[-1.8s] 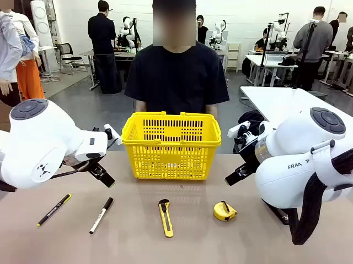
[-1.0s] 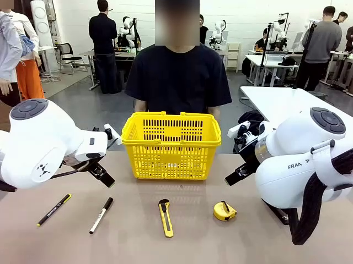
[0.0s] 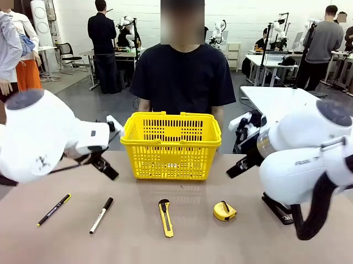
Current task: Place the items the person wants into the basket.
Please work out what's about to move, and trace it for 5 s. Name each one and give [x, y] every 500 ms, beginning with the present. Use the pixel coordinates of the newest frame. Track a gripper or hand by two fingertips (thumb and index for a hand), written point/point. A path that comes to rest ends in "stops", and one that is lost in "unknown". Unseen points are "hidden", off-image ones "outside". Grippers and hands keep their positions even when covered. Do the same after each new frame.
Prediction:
hand on the left: outside outside outside outside outside outside outside outside outside [121, 89]/[117, 87] [104, 161]/[100, 179]
robot's left gripper: [103, 199]/[88, 185] [86, 139]/[68, 123] [82, 133]/[64, 116] [28, 91]/[30, 85] outside outside stops
robot's right gripper: [232, 180]/[213, 194] [258, 132]/[234, 149] [262, 125]/[237, 144] [289, 109]/[285, 125] outside outside outside stops

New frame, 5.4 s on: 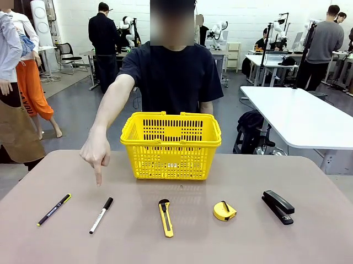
hand on the left: [105, 164]/[99, 185] [103, 161]/[98, 182] [102, 161]/[98, 182] [103, 161]/[98, 183] [104, 160]/[100, 181] [107, 158]/[102, 179] [108, 155]/[103, 176] [111, 150]/[104, 171] [110, 150]/[104, 171] [109, 150]/[103, 171] [110, 139]/[106, 153]
robot's left gripper: outside outside outside [21, 192]/[2, 174] [77, 202]/[51, 196] [77, 203]/[52, 196] [79, 207]/[54, 199] [85, 233]/[61, 220] [93, 249]/[70, 238] [101, 242]/[78, 233] [100, 240]/[83, 234]

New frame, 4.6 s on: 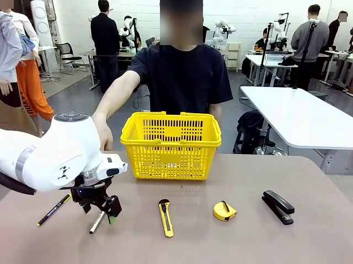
white marker with black cap: [101, 216] [101, 216] [102, 216] [104, 217] [86, 185] [73, 149] [84, 139] [109, 126] [139, 115] [154, 109] [156, 111]
hand on the left: [109, 150]/[102, 170] [111, 137]/[108, 148] [115, 131]/[113, 136] outside outside outside outside outside outside outside outside
robot's left gripper: [101, 242]/[78, 233] [95, 240]/[88, 237] [93, 240]/[92, 240] [94, 240]/[91, 239] [87, 228]/[85, 227] [50, 165]/[47, 164] [51, 164]/[48, 163] [88, 150]/[87, 148] [131, 127]/[132, 125] [137, 128]/[137, 127] [138, 129]/[138, 127]

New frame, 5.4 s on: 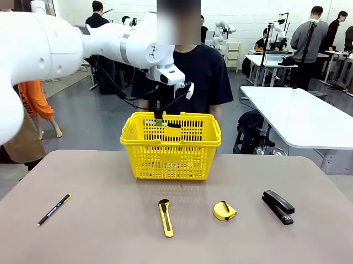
white marker with black cap: [163, 124] [165, 141] [167, 155] [168, 166] stops
robot's left gripper: [147, 141]/[147, 139] [152, 161]/[152, 160] [152, 172]/[152, 169] [152, 170]/[152, 165] [152, 171]/[152, 162] [148, 158]/[147, 150] [122, 120]/[120, 113] [64, 154]/[61, 144] [54, 167]/[49, 154] [52, 165]/[47, 153] [34, 142]/[35, 131]

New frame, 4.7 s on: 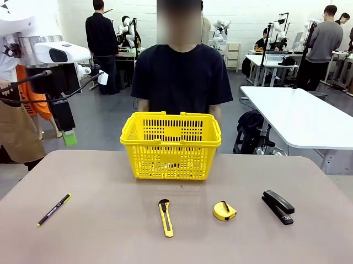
hand on the right: outside outside outside outside [230, 85]/[238, 83] [255, 111]/[261, 113] [272, 149]/[281, 163] [268, 154]/[279, 169] [266, 150]/[277, 164] [266, 148]/[277, 162] [265, 146]/[276, 162]
robot's left gripper: [53, 164]/[48, 152] outside/[5, 119] outside outside outside stops
robot's right gripper: outside outside outside outside outside outside outside outside outside outside outside/[325, 117]

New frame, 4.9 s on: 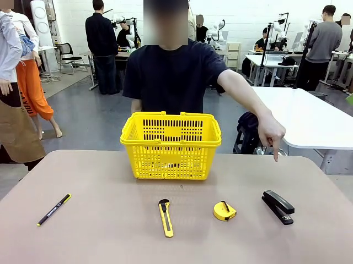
hand on the right: [265, 146]/[276, 161] [265, 148]/[276, 164] [265, 149]/[275, 165] [264, 147]/[274, 162] [263, 146]/[271, 162] [261, 146]/[269, 163] [260, 147]/[267, 163] [259, 147]/[266, 162] [255, 147]/[263, 154] [242, 149]/[248, 152] outside
robot's right gripper: outside/[330, 112] [343, 132]/[313, 141] [342, 130]/[312, 139] [314, 153]/[292, 165] [295, 188]/[276, 200] [272, 201]/[255, 211] [271, 202]/[254, 212] [275, 207]/[257, 217] [274, 218]/[256, 226] [273, 220]/[261, 226] [270, 222]/[264, 225]

